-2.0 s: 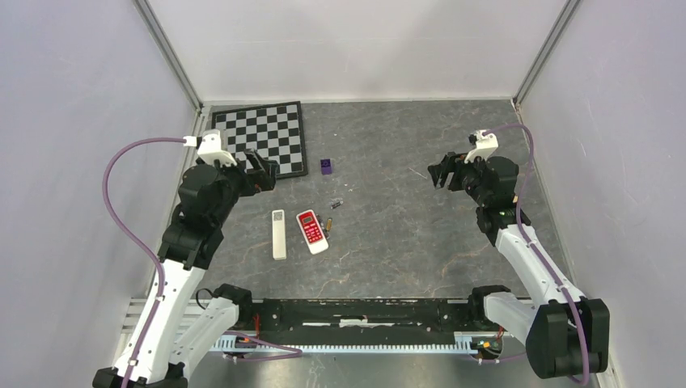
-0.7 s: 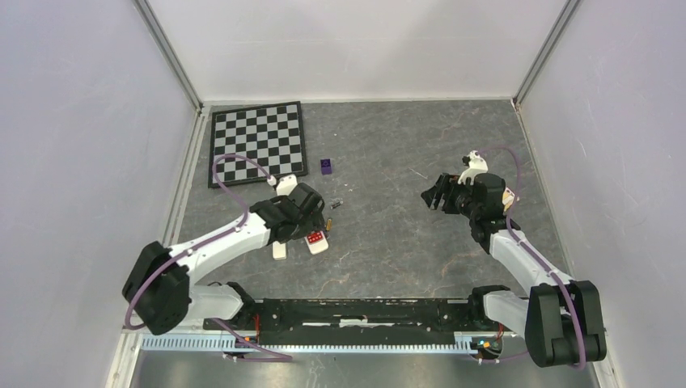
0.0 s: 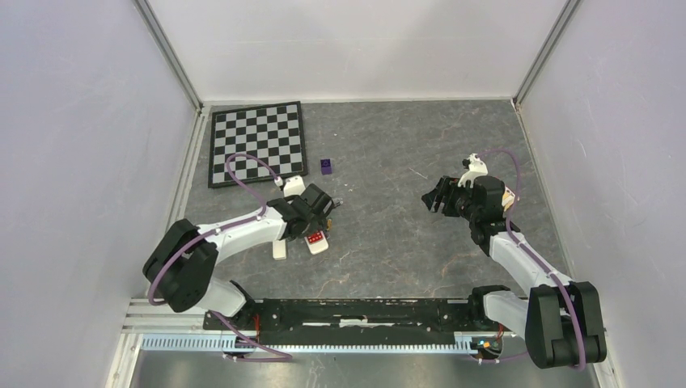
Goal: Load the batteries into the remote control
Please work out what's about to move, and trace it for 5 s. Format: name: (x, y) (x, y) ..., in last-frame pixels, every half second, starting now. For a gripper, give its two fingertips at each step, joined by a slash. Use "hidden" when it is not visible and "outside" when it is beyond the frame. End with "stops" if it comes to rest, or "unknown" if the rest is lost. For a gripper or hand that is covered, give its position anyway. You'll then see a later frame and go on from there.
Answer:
red and white remote control: (312, 232) (310, 231) (315, 221) (334, 197) (359, 171) (368, 159) (360, 161) (351, 167) (346, 174) (341, 170) (336, 167)
robot's left gripper: (297, 231)/(319, 224) (296, 232)/(317, 225) (297, 224)/(314, 219) (337, 186)/(352, 185) (365, 164)/(373, 165) (368, 155)/(374, 157) (340, 163)/(363, 163) (339, 170)/(360, 169) (343, 182)/(350, 180) (348, 181)/(351, 180) (334, 173)/(337, 172)
robot's right gripper: (423, 197)/(441, 198) (423, 198)/(441, 199) (412, 204)/(430, 203) (363, 208)/(376, 196) (358, 196)/(362, 183) (357, 190)/(358, 180) (348, 186)/(358, 175) (349, 198)/(362, 183) (351, 198)/(363, 181) (349, 202)/(359, 183) (353, 192)/(374, 176)

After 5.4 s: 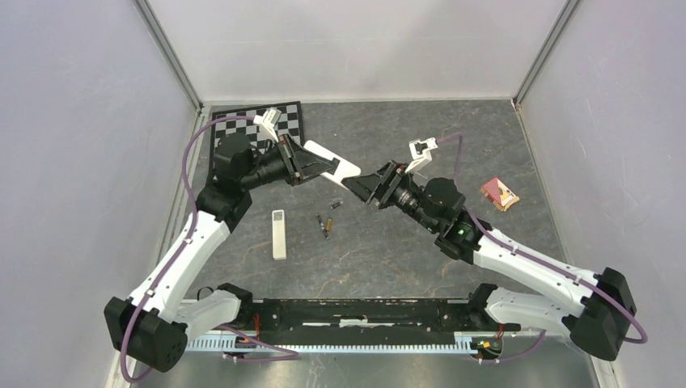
red and white remote control: (332, 164) (332, 161) (332, 164) (333, 167) (333, 170) (333, 172) (333, 171) (332, 169) (328, 166) (323, 174) (317, 183)
robot's left gripper: (333, 166)/(335, 164) (333, 161)/(333, 158) (334, 166)/(335, 164) (335, 170)/(336, 168) (336, 174)/(336, 172) (336, 173)/(337, 171) (336, 171)/(337, 169) (335, 169)/(334, 167) (329, 165)/(329, 162) (323, 171)/(325, 170) (317, 183)/(320, 182)

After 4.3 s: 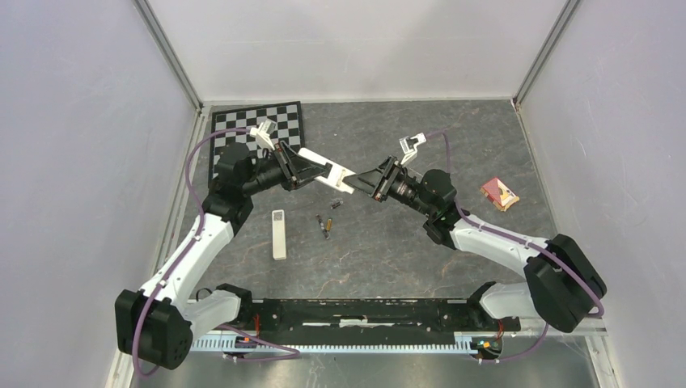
red and white remote control: (326, 170) (319, 179) (315, 187) (313, 192) (308, 190) (290, 184) (276, 180) (273, 180) stops
white battery cover: (348, 181) (344, 184) (359, 201) (379, 215) (384, 212) hidden hidden hidden (384, 212) stops
robot's left gripper: (326, 170)/(327, 168) (319, 180)/(321, 178) (311, 190)/(314, 189) (315, 194)/(318, 195) (313, 187)/(315, 189) (292, 174)/(296, 175) (277, 178)/(282, 178) (275, 179)/(279, 180) stops
robot's right gripper: (344, 178)/(347, 180) (346, 182)/(346, 182) (369, 184)/(369, 184) (378, 212)/(378, 212) (384, 208)/(400, 207) (348, 201)/(364, 201) (334, 199)/(350, 201) (334, 201)/(351, 202) (323, 197)/(339, 194) (326, 201)/(334, 195) (337, 200)/(337, 199)

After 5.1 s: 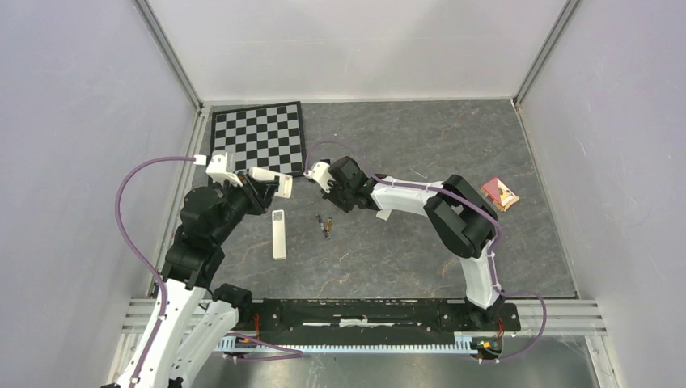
red and white remote control: (270, 182) (272, 182) (274, 182) (274, 182) (269, 181) (264, 180) (259, 179) (256, 180) (260, 181) (283, 184) (319, 189)
small dark battery: hidden hidden hidden (355, 215) hidden hidden hidden hidden hidden hidden (361, 184)
robot's left gripper: (272, 181)/(276, 181) (274, 181)/(278, 181) (275, 181)/(280, 181) (275, 181)/(279, 181) (274, 181)/(278, 181) (269, 180)/(274, 180) (261, 179)/(266, 178) (258, 180)/(263, 179) (260, 180)/(264, 180) (288, 184)/(291, 183) (320, 189)/(322, 188)
robot's right gripper: (339, 203)/(339, 203) (353, 215)/(353, 214) (352, 224)/(359, 210) (353, 209)/(368, 210) (349, 211)/(360, 218) (351, 208)/(358, 215) (352, 203)/(359, 209) (356, 203)/(360, 205) (359, 205)/(359, 205) (375, 203)/(375, 203) (363, 175)/(363, 175)

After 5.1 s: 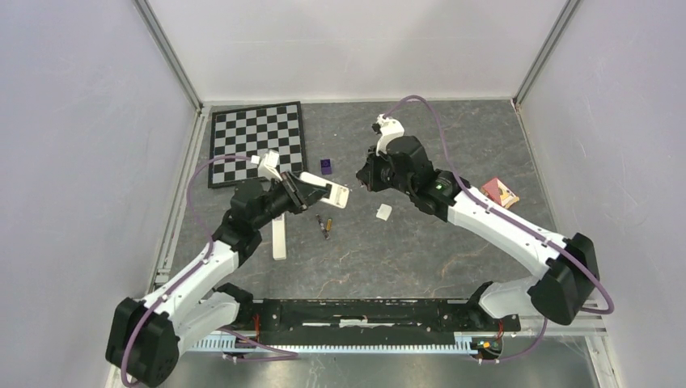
red and white remote control: (324, 190) (332, 173) (331, 168) stops
small dark battery: (361, 184) (359, 175) (355, 167) (351, 165) hidden hidden hidden hidden hidden hidden hidden
robot's left gripper: (325, 190)/(328, 189) (335, 172)/(336, 171) (335, 167)/(335, 166) (335, 166)/(335, 164) (337, 166)/(336, 163) (336, 168)/(335, 166) (338, 170)/(337, 168) (337, 168)/(336, 166) stops
robot's right gripper: (360, 173)/(360, 173) (361, 171)/(361, 171) (357, 158)/(357, 158) (356, 153)/(356, 153) (351, 155)/(355, 155) (342, 157)/(354, 153) (342, 166)/(350, 161) (350, 156)/(350, 156) (354, 148)/(354, 148) (354, 148)/(355, 148) (349, 154)/(352, 154)

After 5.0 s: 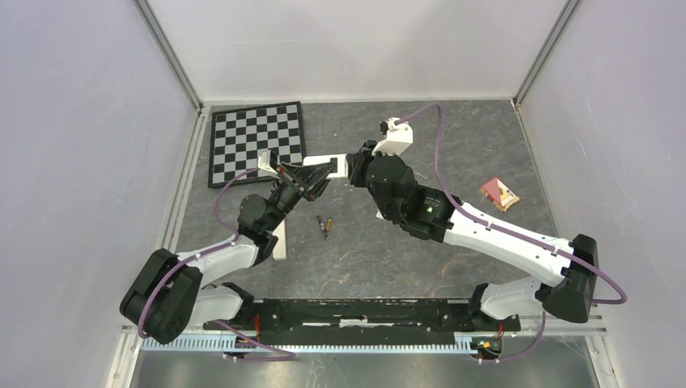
robot's right gripper: (349, 154)/(353, 154) (351, 154)/(352, 154) (345, 152)/(354, 153) (346, 149)/(377, 149) (351, 162)/(374, 170) (353, 155)/(364, 171) (348, 140)/(356, 159) (349, 142)/(353, 155) (349, 144)/(352, 153) (347, 142)/(352, 156) (353, 142)/(363, 150)

